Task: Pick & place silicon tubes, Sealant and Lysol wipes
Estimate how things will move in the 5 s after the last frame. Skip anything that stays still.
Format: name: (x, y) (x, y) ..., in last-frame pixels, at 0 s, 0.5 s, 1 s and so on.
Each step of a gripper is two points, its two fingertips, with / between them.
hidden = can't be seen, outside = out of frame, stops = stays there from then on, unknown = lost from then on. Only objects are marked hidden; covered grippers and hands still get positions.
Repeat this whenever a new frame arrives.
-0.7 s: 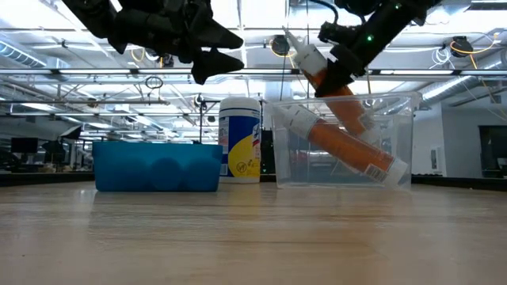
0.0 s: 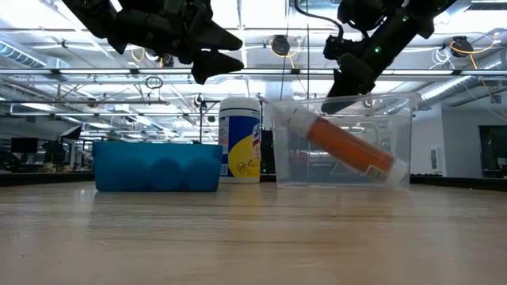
robot's left gripper: (245, 64)/(242, 45) (208, 46)/(198, 25) (138, 61)/(120, 43) (128, 56)/(110, 38) stops
robot's right gripper: (324, 109)/(329, 111) (331, 58)/(332, 69) (381, 47)/(375, 63) (390, 67)/(382, 80) (389, 74)/(382, 88) stops

